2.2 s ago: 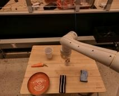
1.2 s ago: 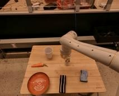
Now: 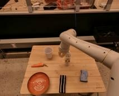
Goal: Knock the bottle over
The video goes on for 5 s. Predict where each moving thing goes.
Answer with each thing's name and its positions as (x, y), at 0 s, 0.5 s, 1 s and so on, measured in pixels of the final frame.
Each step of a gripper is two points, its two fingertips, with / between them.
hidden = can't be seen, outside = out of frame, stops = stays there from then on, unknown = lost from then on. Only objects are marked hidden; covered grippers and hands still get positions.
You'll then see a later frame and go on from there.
clear plastic bottle: (68, 58) (68, 58) (68, 58) (68, 58) (68, 58) (68, 58) (68, 59) (68, 58) (68, 58) (67, 59) (64, 60)
robot's right gripper: (61, 58)/(60, 58) (60, 59)/(59, 58) (60, 59)/(59, 59) (62, 59)/(61, 59) (63, 59)/(62, 59) (73, 60)/(72, 59) (79, 61)/(78, 59) (78, 59)/(77, 58) (77, 58)/(77, 57) (75, 56)/(74, 55) (64, 54)/(63, 53)

